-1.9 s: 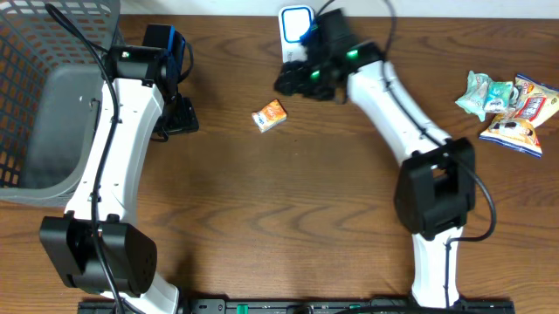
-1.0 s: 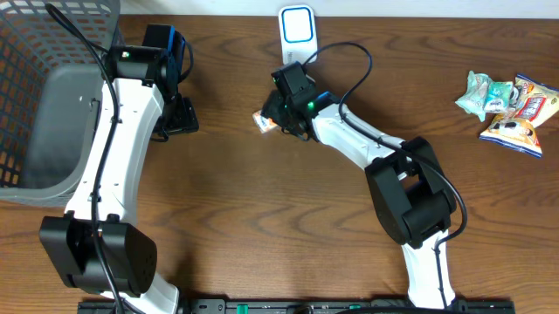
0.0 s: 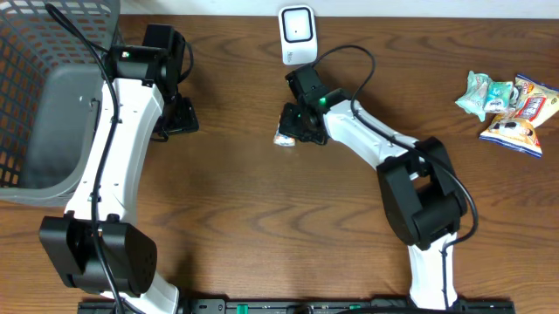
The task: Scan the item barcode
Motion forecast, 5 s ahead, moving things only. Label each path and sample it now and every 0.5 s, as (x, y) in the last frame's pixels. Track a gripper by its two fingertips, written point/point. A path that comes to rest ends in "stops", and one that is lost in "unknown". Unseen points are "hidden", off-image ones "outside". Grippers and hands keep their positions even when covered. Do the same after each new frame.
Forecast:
small orange packet: (286, 129) (303, 110) (319, 94) (318, 86) (301, 78) hidden hidden hidden hidden hidden (514, 104)
robot's right gripper: (288, 131)/(289, 131) (285, 124)/(285, 124) (329, 91)/(329, 91) (319, 100)/(319, 100) (302, 56)/(302, 56) (321, 21)/(321, 21) (297, 2)/(297, 2) (309, 9)/(309, 9) (457, 32)/(457, 32) (500, 81)/(537, 80) (496, 56)/(533, 69)

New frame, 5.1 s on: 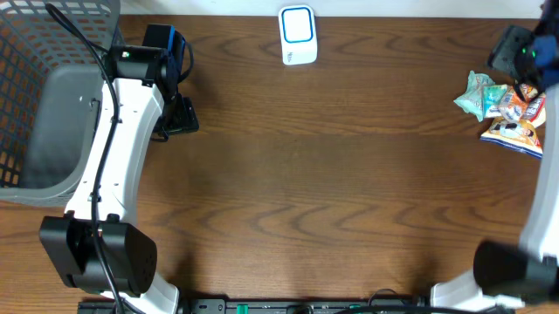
robot's right gripper: (499, 55)/(535, 71) (439, 110)/(496, 127) (432, 199)/(489, 212) (434, 204)/(491, 217) (397, 172)/(447, 169) (374, 185)/(419, 170) (372, 187)/(415, 171) (388, 185)/(433, 174) (397, 182)/(443, 175) stops

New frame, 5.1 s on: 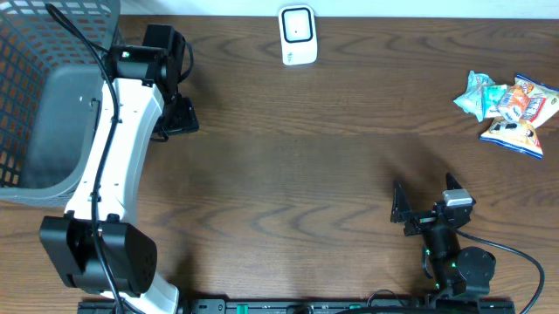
robot's left gripper: (129, 136)/(177, 129) (148, 121)/(194, 110) (181, 145)/(225, 149) (176, 188)/(219, 204) (149, 179)/(194, 178) (149, 181)/(191, 177) (146, 181)/(190, 177) stops

